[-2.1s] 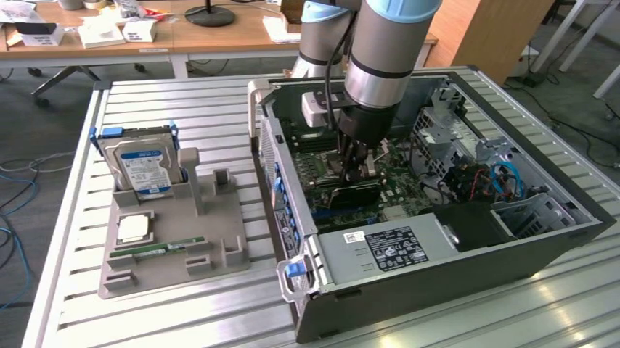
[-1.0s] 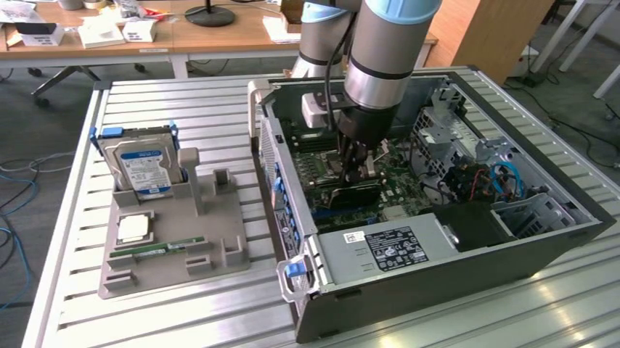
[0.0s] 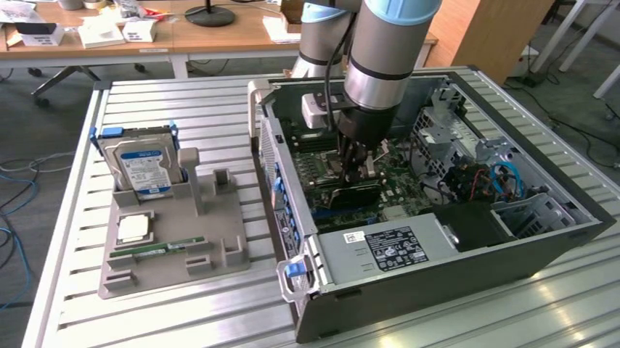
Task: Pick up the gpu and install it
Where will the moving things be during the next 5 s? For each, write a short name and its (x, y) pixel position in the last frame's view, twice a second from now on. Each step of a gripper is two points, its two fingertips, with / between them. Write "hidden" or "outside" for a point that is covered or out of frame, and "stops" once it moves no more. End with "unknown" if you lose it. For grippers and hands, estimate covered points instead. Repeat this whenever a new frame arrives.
gripper: (345, 187)/(345, 188) (345, 187)/(345, 188) (345, 185)/(345, 186) (346, 183)/(346, 183) (344, 183)/(344, 183) (335, 184)/(335, 185) (325, 186)/(325, 186) (316, 187)/(317, 187) (304, 189)/(304, 189) stops

